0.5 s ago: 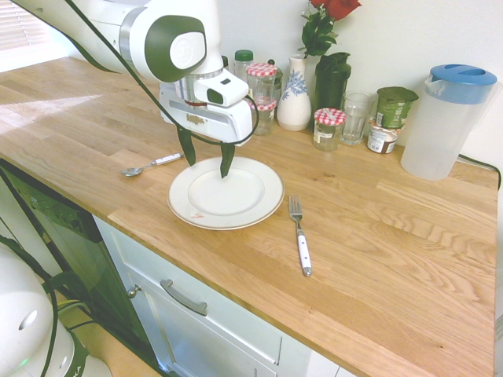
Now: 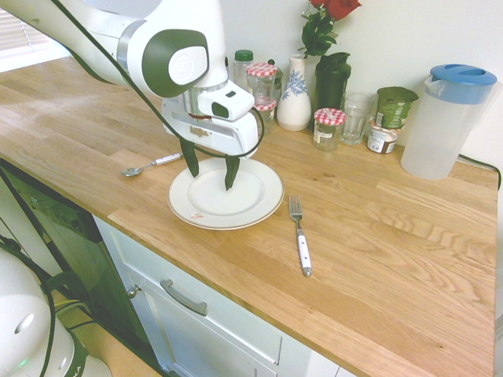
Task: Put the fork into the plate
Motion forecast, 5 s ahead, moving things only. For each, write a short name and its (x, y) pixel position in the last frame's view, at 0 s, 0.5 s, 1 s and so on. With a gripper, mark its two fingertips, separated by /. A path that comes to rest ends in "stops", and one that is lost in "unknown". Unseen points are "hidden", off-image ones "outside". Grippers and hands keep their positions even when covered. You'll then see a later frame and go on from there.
white-handled fork: (301, 236) (301, 236) (301, 236) (301, 236) (301, 236) (301, 236) (301, 236) (301, 236) (302, 236) (304, 226) (279, 202)
gripper: (227, 184)/(196, 172) (264, 202)/(225, 187) (308, 224)/(263, 211) (324, 236)/(279, 224) (322, 242)/(280, 231) (322, 243)/(281, 233) (321, 243)/(285, 234) (311, 239)/(294, 234) (305, 236)/(301, 235) (304, 228)/(303, 228) (300, 204)/(300, 204)

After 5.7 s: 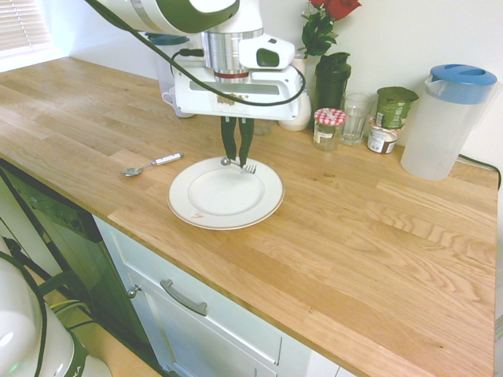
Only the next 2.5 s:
white-handled fork: (238, 166) (243, 178) (248, 189) stops
gripper: (239, 162)/(239, 162) (242, 178)/(242, 178) (247, 186)/(247, 186) (246, 186)/(246, 186) (246, 187)/(246, 187) (250, 188)/(243, 187)

